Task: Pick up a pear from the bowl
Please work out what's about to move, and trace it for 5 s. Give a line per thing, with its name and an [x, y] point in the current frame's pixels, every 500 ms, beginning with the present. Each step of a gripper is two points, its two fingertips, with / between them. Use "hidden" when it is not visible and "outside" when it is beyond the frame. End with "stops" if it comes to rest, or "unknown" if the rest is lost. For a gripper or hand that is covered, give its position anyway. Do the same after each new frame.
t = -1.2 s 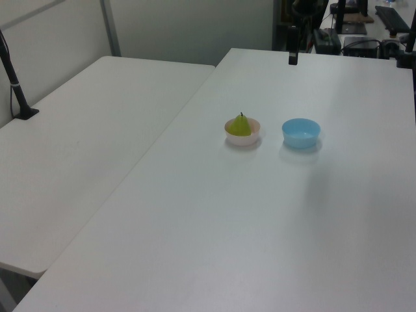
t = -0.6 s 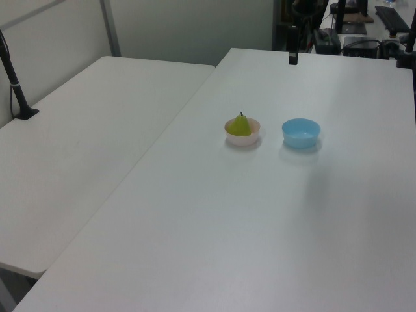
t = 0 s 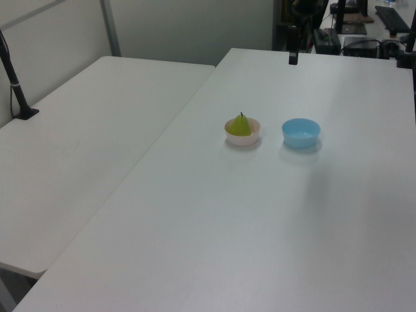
green pear: [240, 127] [240, 127] [240, 127] [240, 127] [240, 127] [240, 127] [239, 128] [238, 127] [237, 123] [243, 109] [251, 97]
gripper: [302, 50]/[293, 64] [292, 53]/[283, 66] [272, 71]/[263, 84] [258, 94]/[250, 108] [252, 107]/[244, 121] [247, 120]/[240, 132] [244, 122]/[239, 132] [243, 122]/[239, 131] [242, 118]/[238, 126] [248, 101]/[243, 110] [259, 89]/[254, 97]

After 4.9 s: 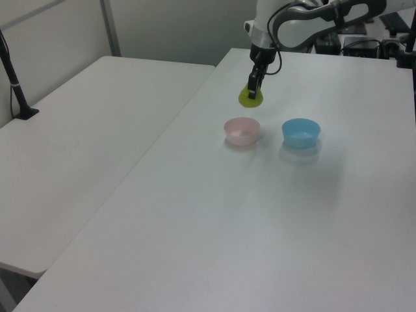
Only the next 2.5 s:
green pear: [251, 97] [254, 97] [254, 103] stops
gripper: [257, 90]/[252, 98] [260, 91]/[255, 99] [259, 98]/[254, 106] [261, 93]/[253, 106] [264, 71]/[256, 85] [279, 61]/[270, 75]

